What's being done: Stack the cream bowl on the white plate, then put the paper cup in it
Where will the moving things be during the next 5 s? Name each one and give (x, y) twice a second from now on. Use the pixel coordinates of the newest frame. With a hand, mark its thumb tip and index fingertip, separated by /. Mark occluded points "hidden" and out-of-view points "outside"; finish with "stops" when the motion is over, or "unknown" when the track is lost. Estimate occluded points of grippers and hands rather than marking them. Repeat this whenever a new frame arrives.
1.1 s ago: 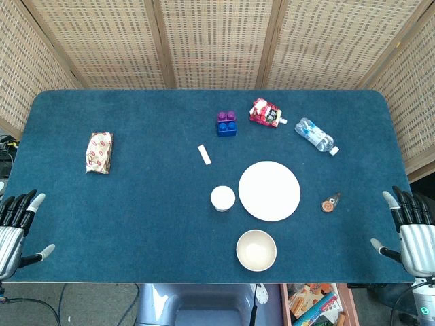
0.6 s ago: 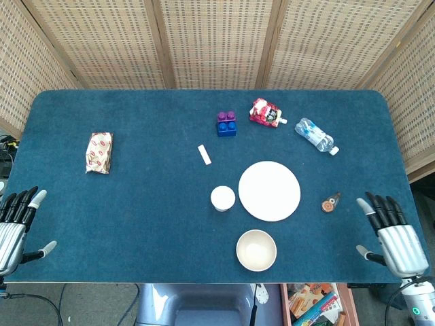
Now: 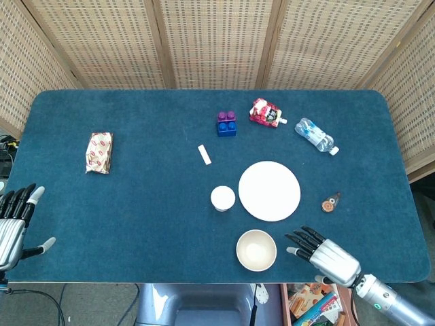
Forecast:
cream bowl: (256, 251) (257, 251) (259, 253) (257, 248) (262, 225) (277, 189) (277, 174) (270, 175) (271, 180) (280, 186) (279, 185)
left robot hand: (54, 239)/(43, 188) (51, 239)/(38, 188) (50, 238)/(37, 187) (50, 237)/(37, 186) (50, 235)/(37, 184) (53, 233)/(40, 182) (54, 230)/(42, 179) (55, 230)/(44, 180) stops
right robot hand: (317, 278)/(288, 250) (298, 277)/(271, 255) (281, 272)/(265, 258) (275, 262)/(264, 252) (282, 237)/(274, 226) (296, 203)/(290, 191) (291, 186)/(285, 173) (283, 184)/(277, 173) (283, 190)/(277, 179) (285, 209)/(269, 184) (275, 219)/(253, 195)

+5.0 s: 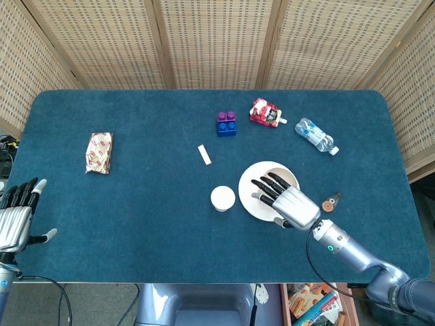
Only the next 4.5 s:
white paper cup: (223, 198) (223, 198) (223, 198) (224, 201) (230, 183) (279, 169) (284, 179) (282, 182) stops
right robot hand: (275, 219)/(253, 195) (251, 220)/(234, 202) (237, 214)/(221, 197) (232, 211)/(222, 199) (242, 194)/(232, 180) (287, 181)/(281, 166) (293, 189)/(285, 175) (292, 192)/(283, 179) (295, 196)/(282, 176) (314, 205)/(297, 168)

